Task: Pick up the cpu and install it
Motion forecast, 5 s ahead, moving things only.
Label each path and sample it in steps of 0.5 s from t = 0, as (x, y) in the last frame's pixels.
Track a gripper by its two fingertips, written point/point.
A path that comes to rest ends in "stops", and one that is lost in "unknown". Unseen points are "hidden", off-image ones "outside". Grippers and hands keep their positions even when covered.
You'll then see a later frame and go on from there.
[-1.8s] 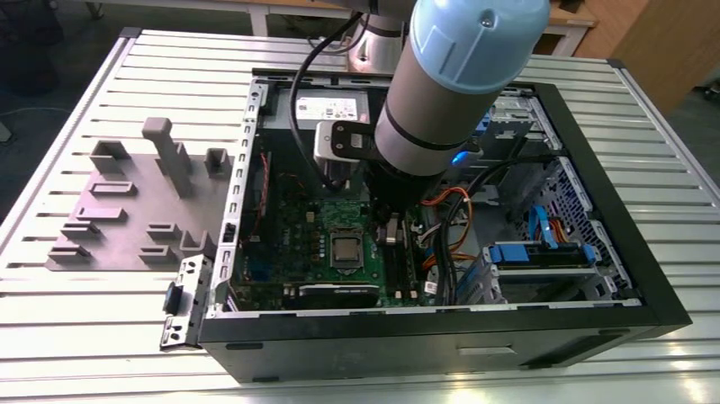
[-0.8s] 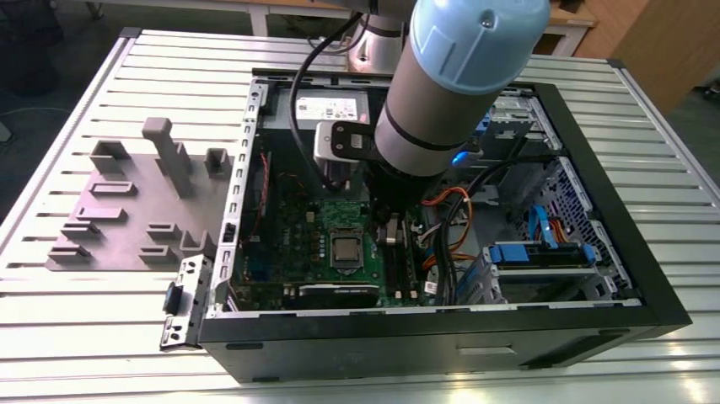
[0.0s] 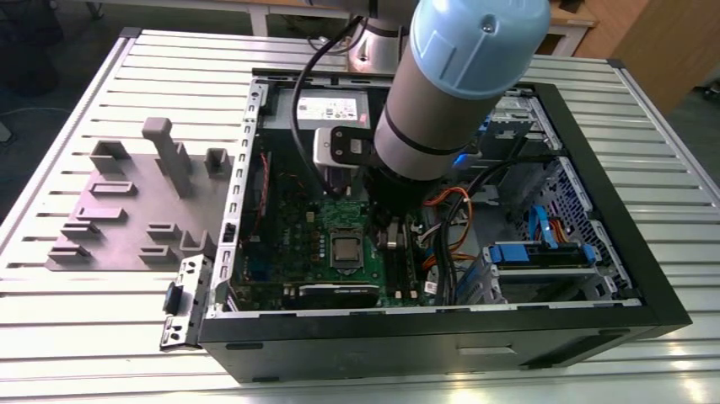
gripper: (376, 233)/(376, 234) (376, 236)/(376, 236) (376, 240)/(376, 240) (376, 242)/(376, 243) (376, 246)/(376, 246) (376, 249)/(376, 249) (376, 251)/(376, 251) stops

